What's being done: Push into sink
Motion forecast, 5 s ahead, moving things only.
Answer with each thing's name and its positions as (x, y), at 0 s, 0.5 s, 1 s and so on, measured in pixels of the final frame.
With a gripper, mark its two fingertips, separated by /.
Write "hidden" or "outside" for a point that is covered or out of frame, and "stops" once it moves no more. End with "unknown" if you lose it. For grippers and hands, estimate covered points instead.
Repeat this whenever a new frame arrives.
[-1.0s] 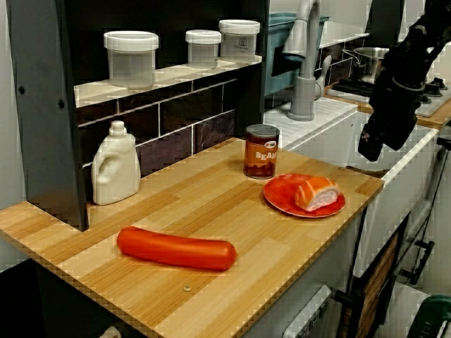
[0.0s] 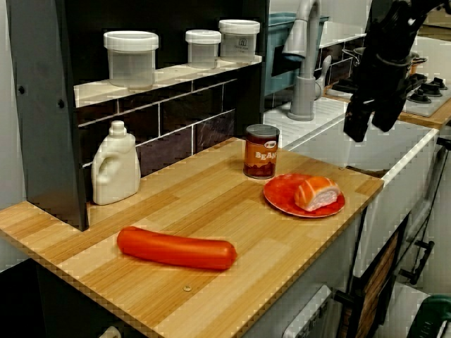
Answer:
orange can of beans: (261, 151) (261, 151) (261, 151) (261, 151) (261, 151) (261, 151) (261, 151) (261, 151) (261, 151) (286, 141) (302, 134)
black robot gripper: (353, 138)/(381, 128) (323, 142)/(351, 131) (293, 145)/(321, 133) (264, 146)/(295, 134) (235, 145)/(272, 133) (230, 154)/(264, 140) (224, 162)/(256, 147) (219, 174)/(246, 158) (213, 187)/(237, 170) (252, 171)/(276, 155) (280, 159)/(304, 144)

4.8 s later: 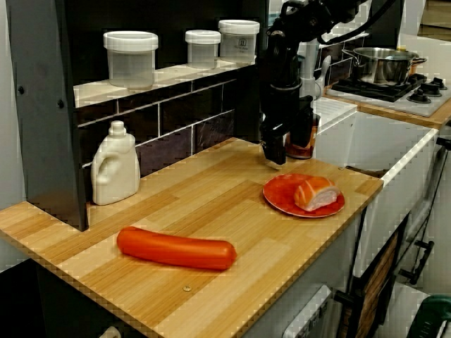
black robot gripper: (276, 161)/(299, 146) (287, 156)/(311, 140) (298, 153)/(322, 137) (307, 151)/(332, 136) (316, 149)/(342, 135) stops

